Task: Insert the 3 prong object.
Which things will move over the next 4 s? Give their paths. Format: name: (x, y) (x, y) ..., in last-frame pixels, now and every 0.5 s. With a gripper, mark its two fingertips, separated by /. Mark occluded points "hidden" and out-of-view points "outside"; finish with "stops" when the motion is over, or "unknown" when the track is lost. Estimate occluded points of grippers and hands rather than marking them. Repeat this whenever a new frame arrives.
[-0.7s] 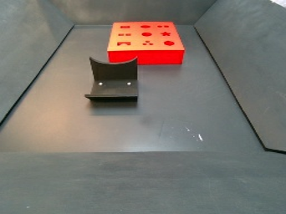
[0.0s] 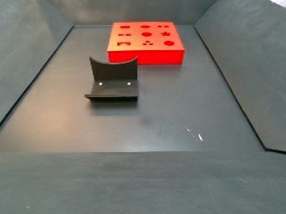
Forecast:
brown three-prong peg: hidden hidden (141, 7) (143, 12) (145, 18) (148, 22) (151, 24) (148, 26) (149, 34)
robot gripper: outside outside outside outside outside (140, 20)/(157, 20) (143, 22)/(160, 22) (139, 23)/(157, 24) (141, 31)/(157, 32)

